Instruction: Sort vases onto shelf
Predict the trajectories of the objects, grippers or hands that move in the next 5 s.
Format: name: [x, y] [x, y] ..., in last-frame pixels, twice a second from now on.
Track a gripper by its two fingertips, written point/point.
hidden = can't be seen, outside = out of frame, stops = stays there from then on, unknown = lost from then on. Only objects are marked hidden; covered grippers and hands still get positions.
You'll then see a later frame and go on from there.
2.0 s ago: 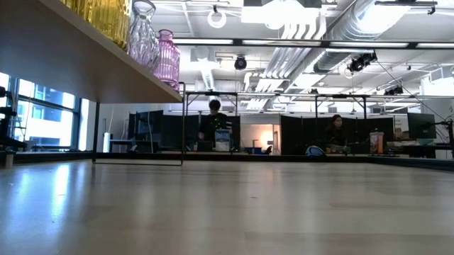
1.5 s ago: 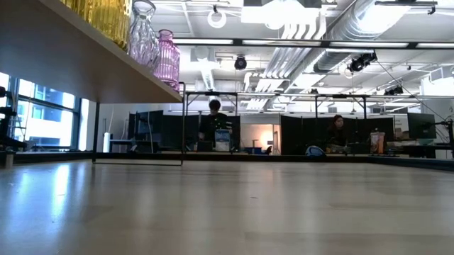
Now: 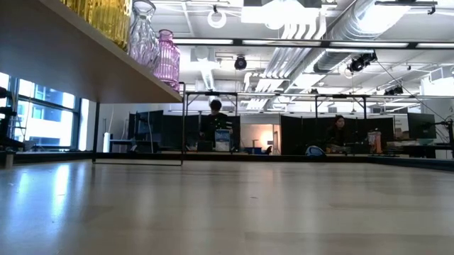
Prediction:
robot's left gripper: outside outside outside [105, 12]/[105, 10] [106, 20]/[106, 18] stops

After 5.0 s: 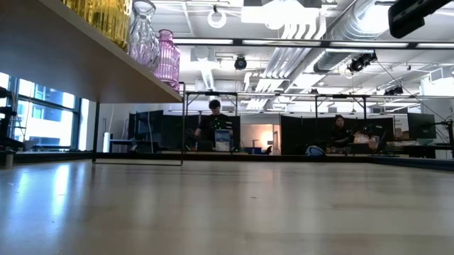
robot's left gripper: [106, 20]/[106, 18] [106, 20]/[106, 18] [106, 20]/[106, 18] [106, 20]/[106, 18] [106, 20]/[106, 18] [106, 20]/[106, 19] [106, 21]/[106, 19] [106, 21]/[106, 19] [110, 29]/[110, 27] [110, 32]/[109, 30] [109, 39]/[108, 38]
robot's right gripper: outside outside outside outside [407, 27]/[407, 27] [362, 49]/[362, 49] [359, 52]/[359, 52] stops

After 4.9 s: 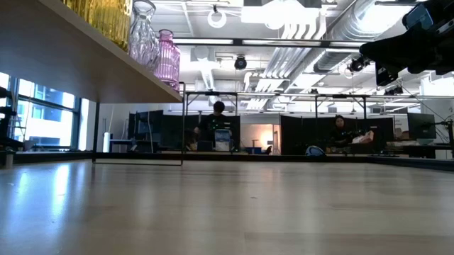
robot's left gripper: [109, 39]/[108, 38] [109, 36]/[109, 34] [110, 33]/[109, 31] [115, 31]/[115, 30] [116, 40]/[116, 38] [116, 42]/[116, 40] stops

